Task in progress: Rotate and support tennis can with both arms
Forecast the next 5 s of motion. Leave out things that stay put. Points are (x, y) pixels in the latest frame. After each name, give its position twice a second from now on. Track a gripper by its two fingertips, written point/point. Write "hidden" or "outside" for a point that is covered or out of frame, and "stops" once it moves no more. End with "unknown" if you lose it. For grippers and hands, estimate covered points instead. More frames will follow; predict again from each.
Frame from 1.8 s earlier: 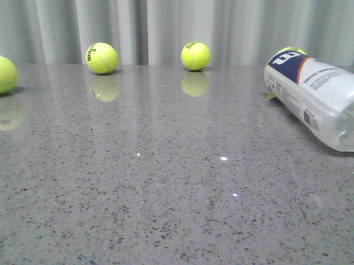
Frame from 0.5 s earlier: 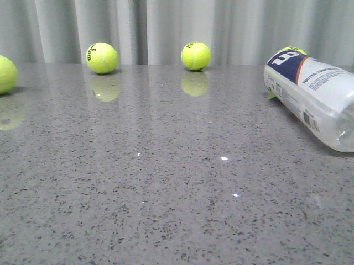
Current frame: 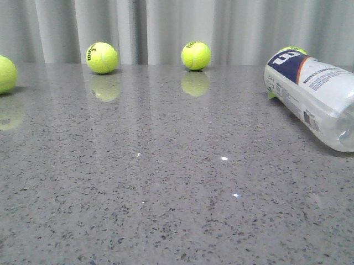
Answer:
white and blue tennis can: (316, 99) (318, 99) (313, 89) (309, 80) (304, 71) (214, 54) (169, 81) (165, 94) (165, 94) (165, 90) (163, 83)
robot's right gripper: outside outside (313, 54)/outside (298, 82)/(341, 91) (281, 59)/(319, 61) (187, 52)/(207, 42) (173, 92)/(170, 73) (172, 99)/(169, 80) (172, 105)/(169, 83) (173, 49)/(178, 31) (213, 3)/(213, 3)

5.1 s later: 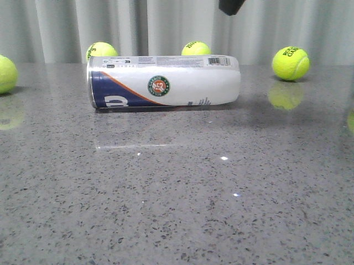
white and blue tennis can: (163, 82) (163, 73) (162, 73) (162, 75) (163, 82) (163, 84) (163, 81) (163, 78) (167, 81) (167, 72) (147, 28)
robot's left gripper: outside outside outside outside outside outside outside outside (63, 48)/(83, 21) (125, 66)/(130, 57) outside
robot's right gripper: (225, 0)/(225, 0) (299, 2)/(299, 2) outside outside outside stops

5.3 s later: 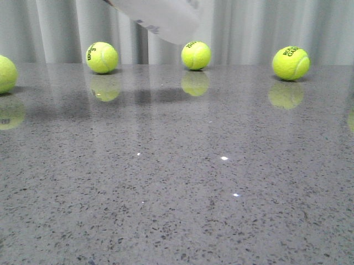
white and blue tennis can: (134, 2) (114, 0) (94, 30) (86, 38) (87, 35) (88, 33) stops

